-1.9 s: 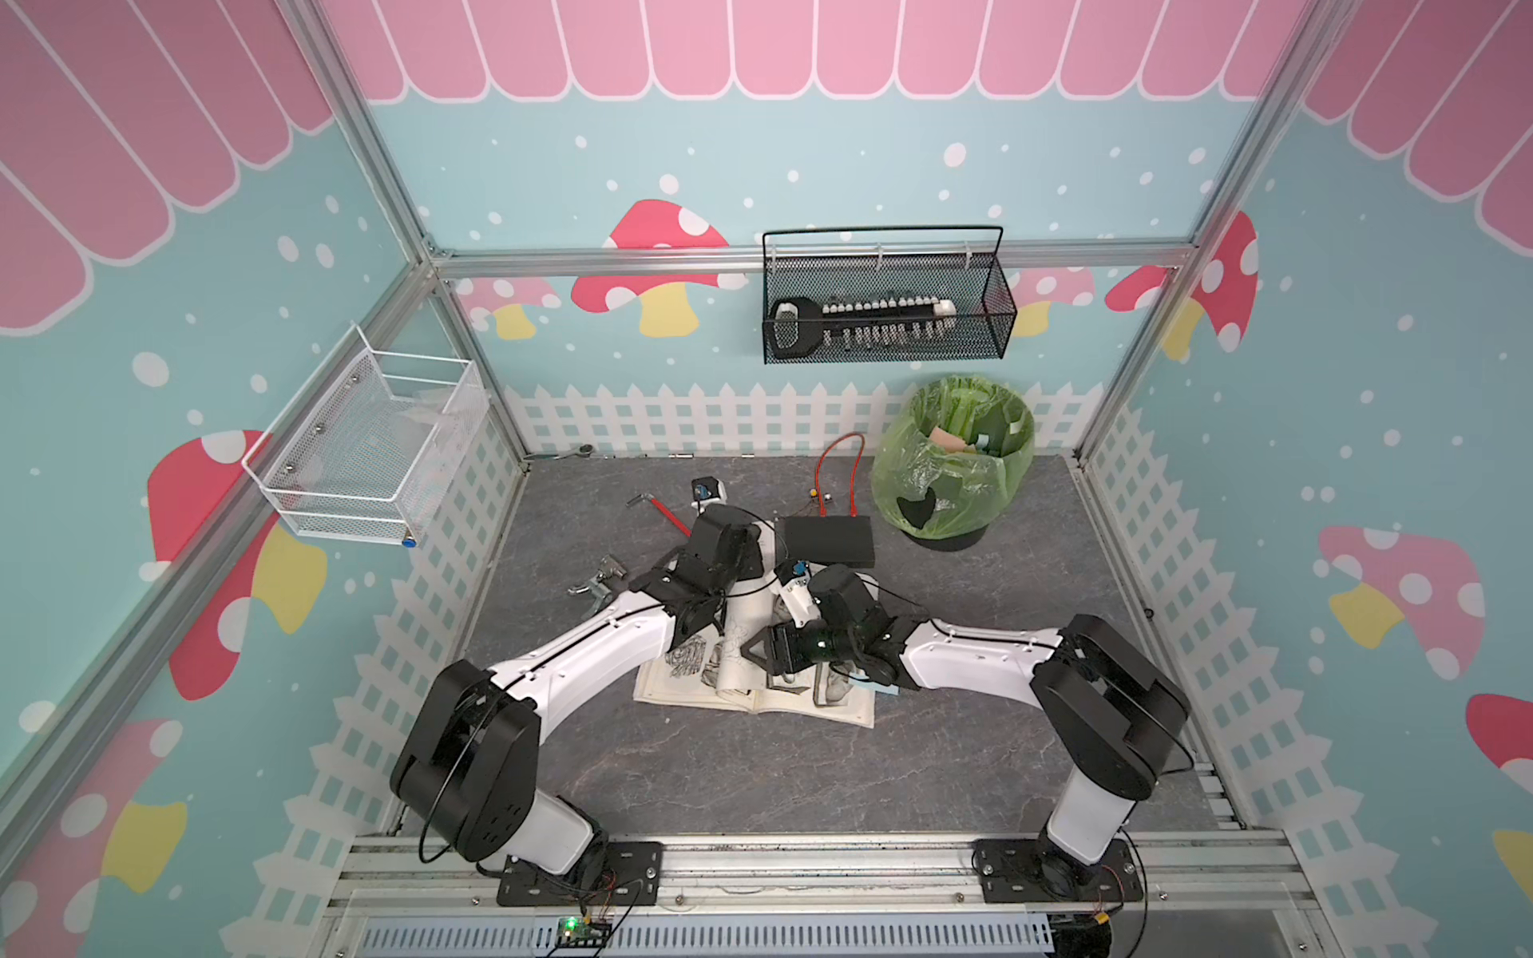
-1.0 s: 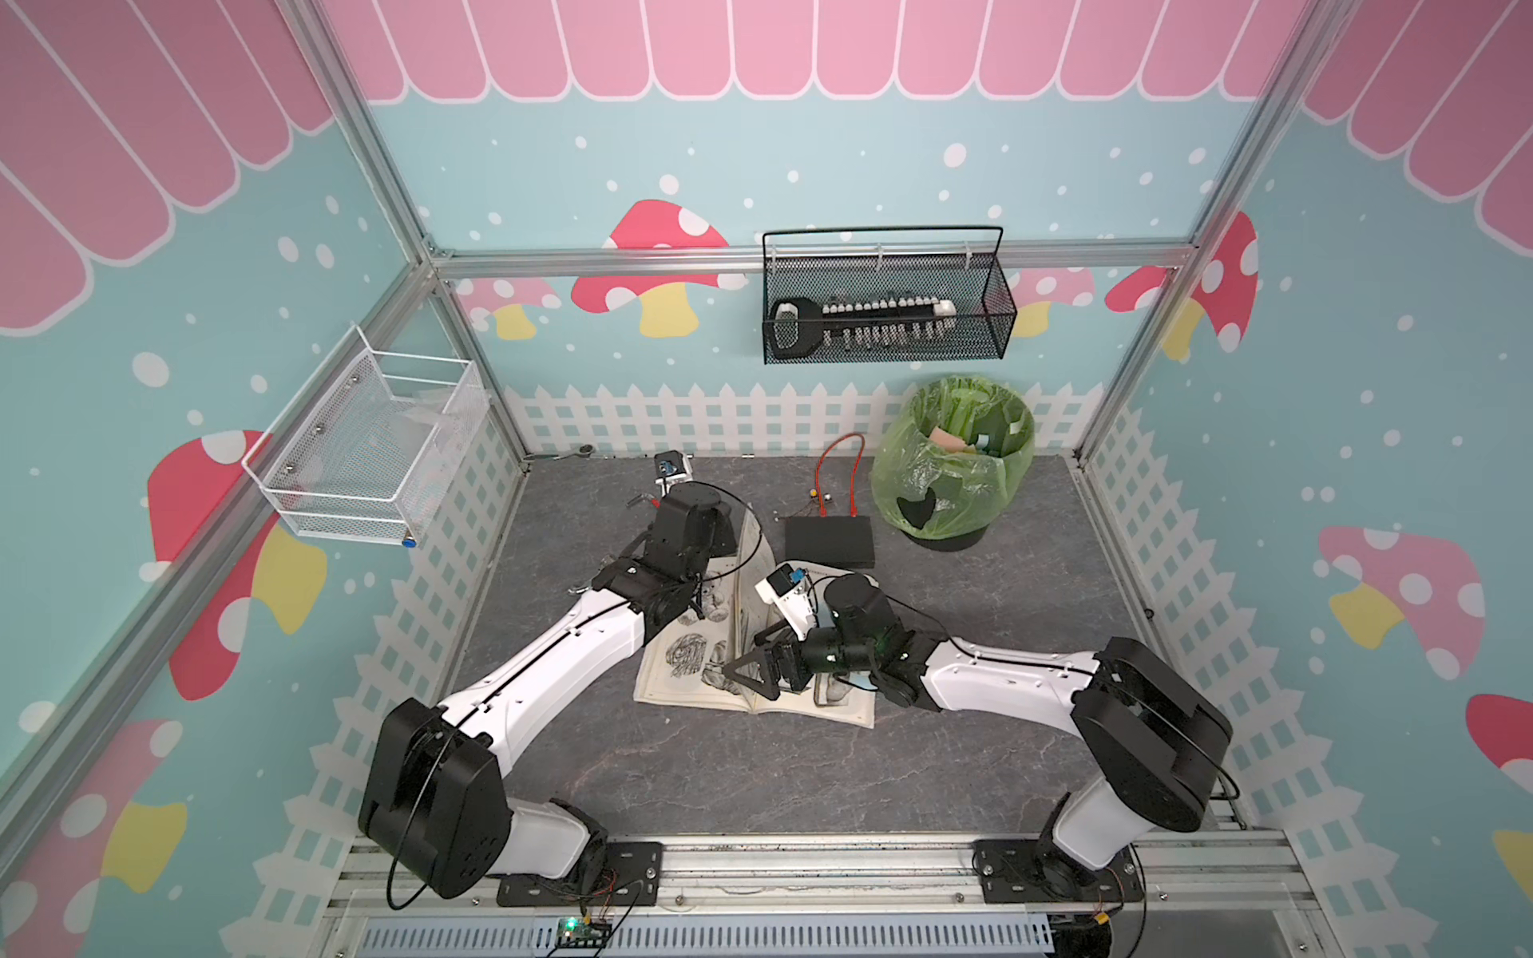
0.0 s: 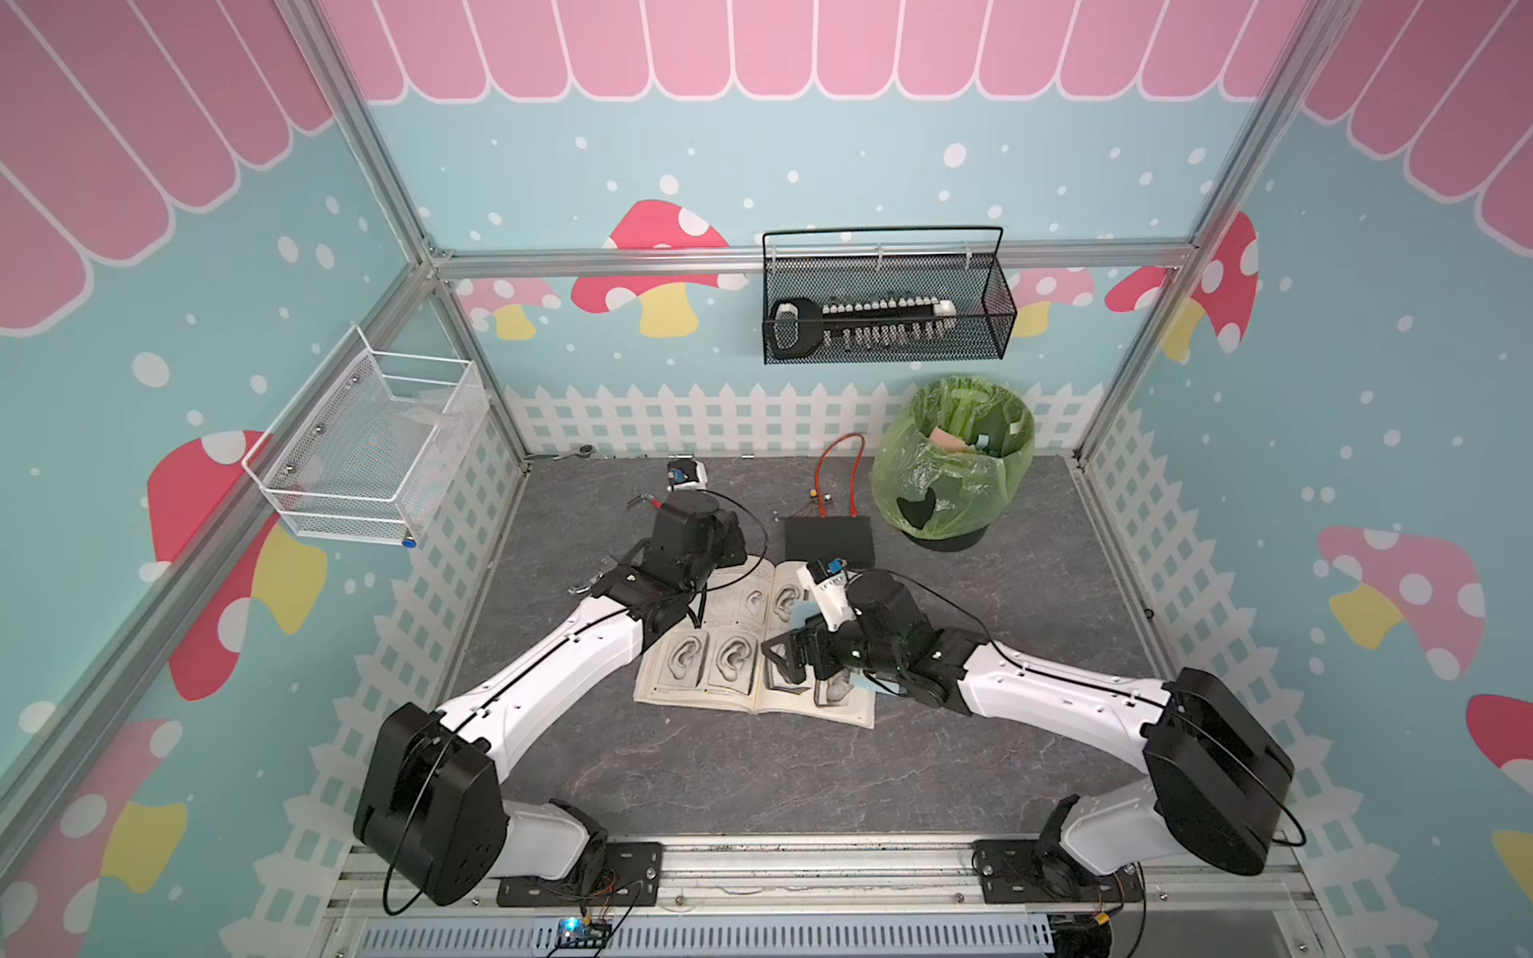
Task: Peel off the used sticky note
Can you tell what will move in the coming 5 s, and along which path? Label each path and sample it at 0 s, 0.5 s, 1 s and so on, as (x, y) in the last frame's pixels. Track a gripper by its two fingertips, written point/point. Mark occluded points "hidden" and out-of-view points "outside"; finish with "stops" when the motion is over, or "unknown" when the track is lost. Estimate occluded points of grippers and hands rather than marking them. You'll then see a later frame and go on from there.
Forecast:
blue square sticky note: (807, 618) (812, 620) (817, 623) (820, 624) (823, 625) (836, 606) (902, 519) (967, 433) (954, 438) hidden hidden
robot's left gripper: (726, 519)/(727, 519) (772, 610)/(772, 610) (785, 640)/(786, 640) (788, 641)/(789, 641) (789, 642)/(789, 642) (790, 642)/(790, 642) (790, 642)/(790, 642) (800, 631)/(801, 631) (811, 611)/(811, 611) (811, 612)/(812, 612) (866, 621)/(867, 621)
robot's right gripper: (763, 646)/(806, 624) (811, 632)/(849, 640) (810, 639)/(845, 659) (816, 630)/(840, 651) (823, 627)/(835, 640) (835, 625)/(836, 626) (875, 559)/(876, 560) (1015, 391)/(1017, 392) (963, 402)/(989, 411) (951, 424)/(989, 435) (895, 651)/(928, 656)

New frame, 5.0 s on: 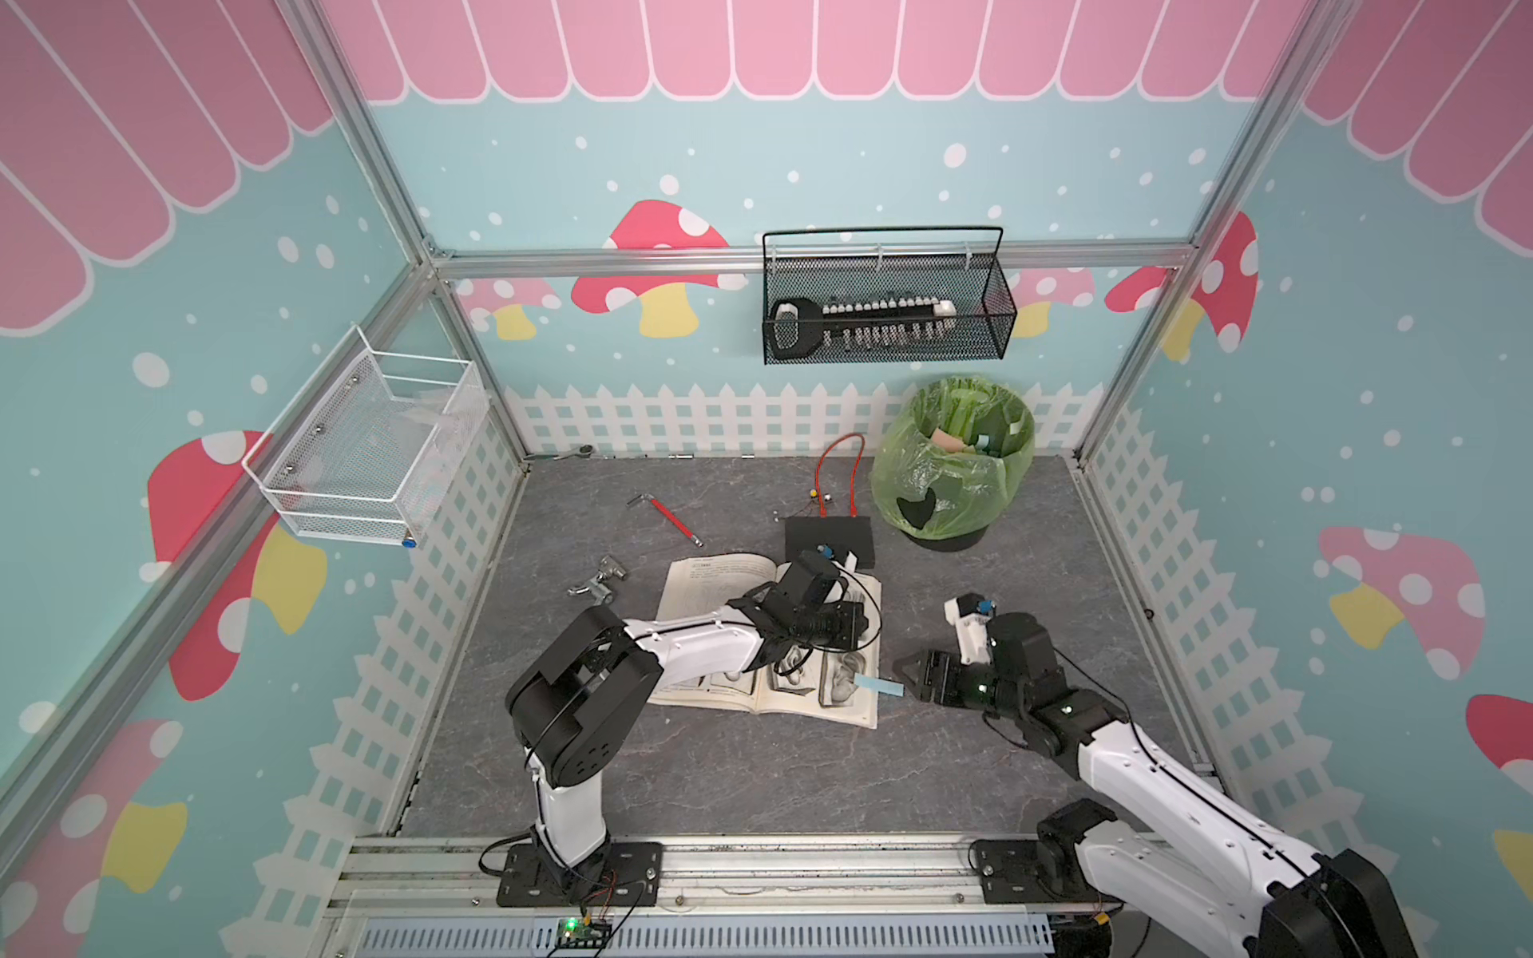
narrow blue sticky tab: (879, 685) (879, 684) (879, 683) (879, 682) (881, 678) (919, 579) (963, 464) (983, 438) hidden hidden hidden
robot's left gripper: (866, 623)/(866, 623) (859, 649)/(860, 649) (860, 648)/(861, 649) (860, 648)/(861, 648) (863, 647)/(863, 647) (863, 646)/(863, 646) (860, 576)/(865, 577) (831, 563)/(837, 563) (804, 557)/(810, 557) (709, 556)/(733, 550) (668, 560)/(692, 550)
robot's right gripper: (894, 663)/(927, 669) (891, 701)/(921, 713) (885, 688)/(903, 695) (889, 685)/(890, 685) (886, 673)/(887, 673) (902, 665)/(904, 665) (983, 448)/(985, 449) (979, 403)/(1002, 408) (968, 401)/(996, 406) (850, 554)/(852, 553) (776, 635)/(777, 634)

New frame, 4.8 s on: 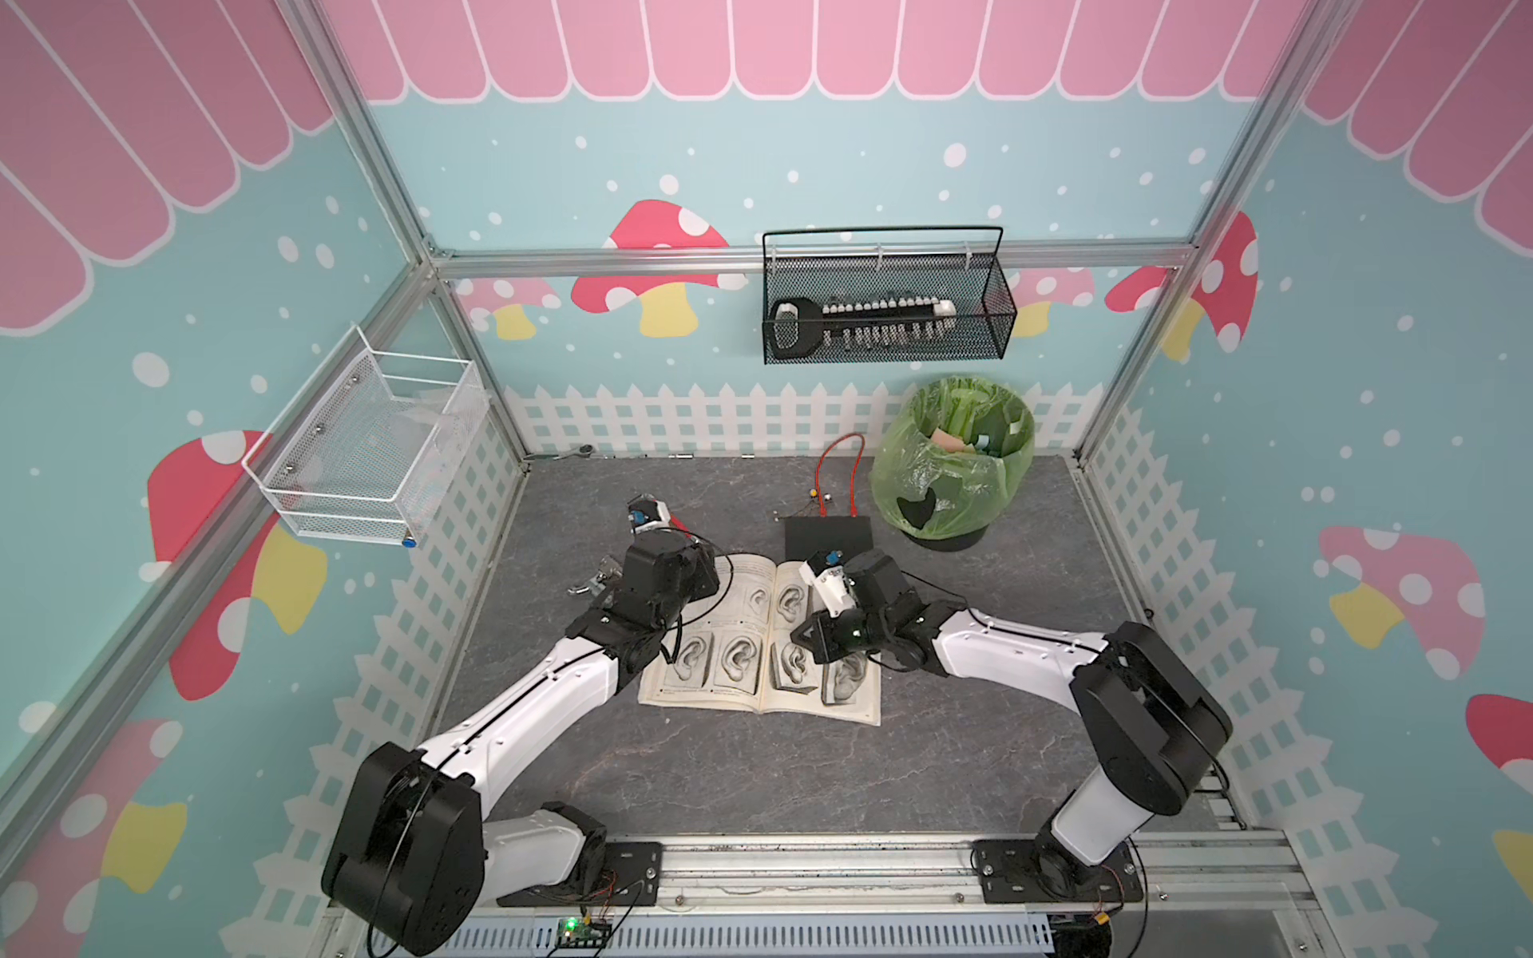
sketch drawing book: (766, 639) (766, 639) (769, 635) (773, 632) (775, 633) (783, 632) (809, 635) (827, 640) stops
robot's left gripper: (686, 557)/(711, 549) (660, 561)/(684, 550) (663, 585)/(686, 574) (658, 615)/(679, 605) (655, 611)/(655, 611) (702, 600)/(703, 600) (771, 614)/(772, 614) (809, 599)/(810, 599) (812, 596)/(812, 596) (799, 613)/(800, 613) (791, 632)/(792, 631)
robot's right gripper: (794, 635)/(795, 635) (768, 641)/(770, 641) (787, 650)/(788, 649) (792, 652)/(794, 651) (798, 655)/(799, 655) (799, 656)/(800, 655) (806, 659)/(808, 659) (899, 660)/(908, 660) (872, 614)/(874, 614) (854, 639)/(855, 639) (857, 643)/(858, 643)

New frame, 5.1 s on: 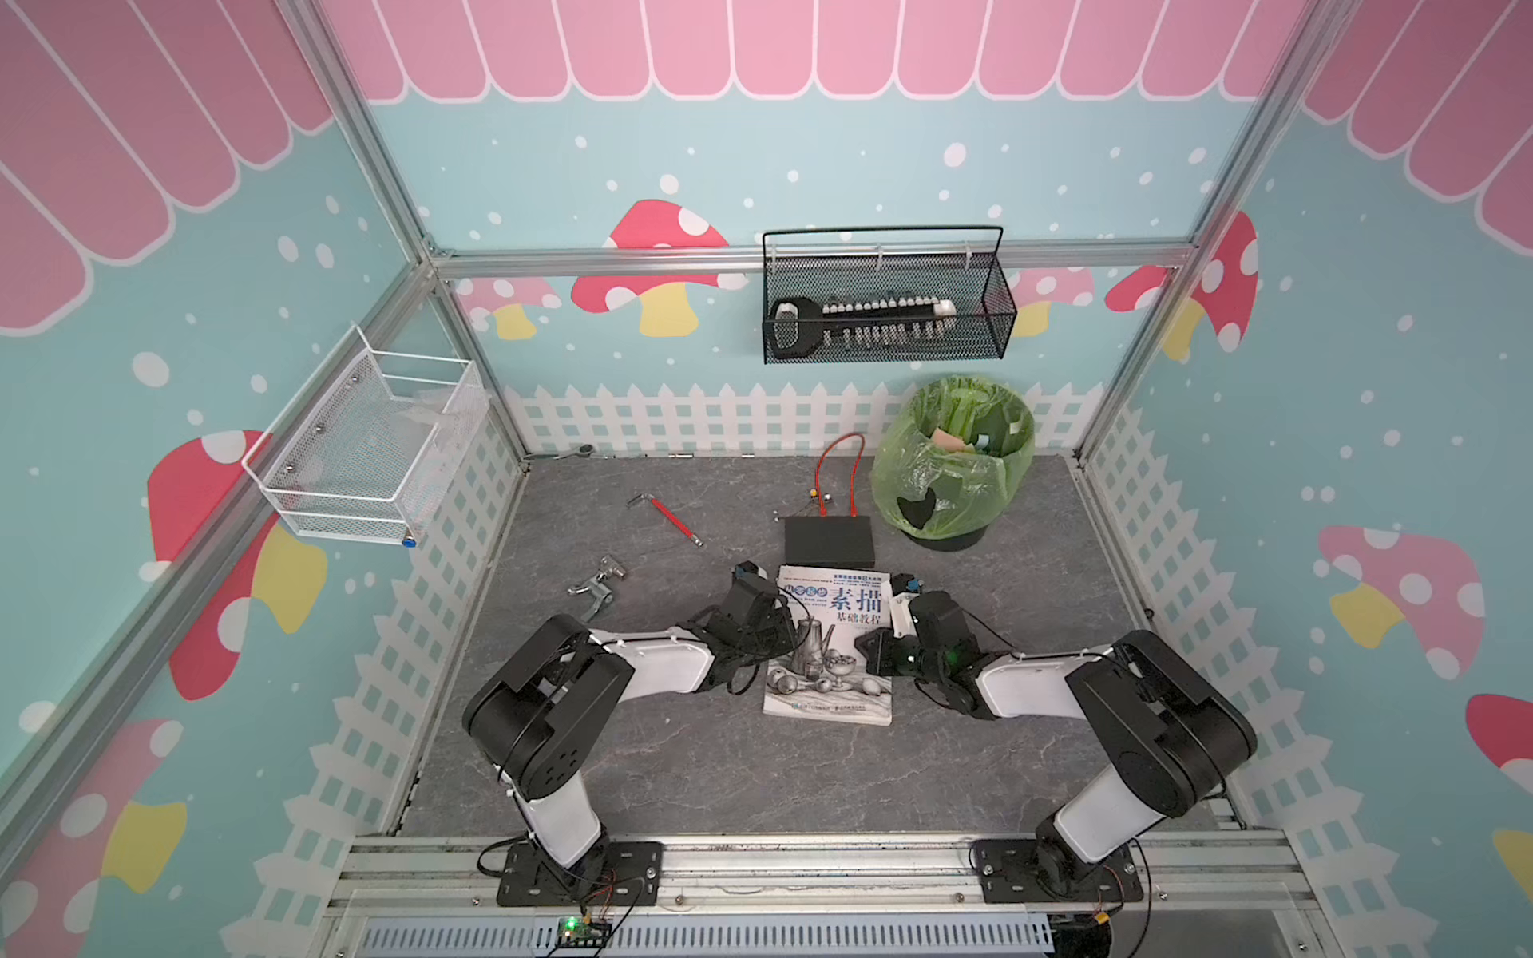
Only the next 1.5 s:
robot's left gripper: (791, 633)/(792, 633) (744, 583)/(744, 583) (605, 591)/(606, 590) (611, 579)/(612, 579)
robot's right gripper: (858, 645)/(860, 645) (874, 601)/(922, 602) (994, 589)/(1057, 594) (993, 577)/(1057, 579)

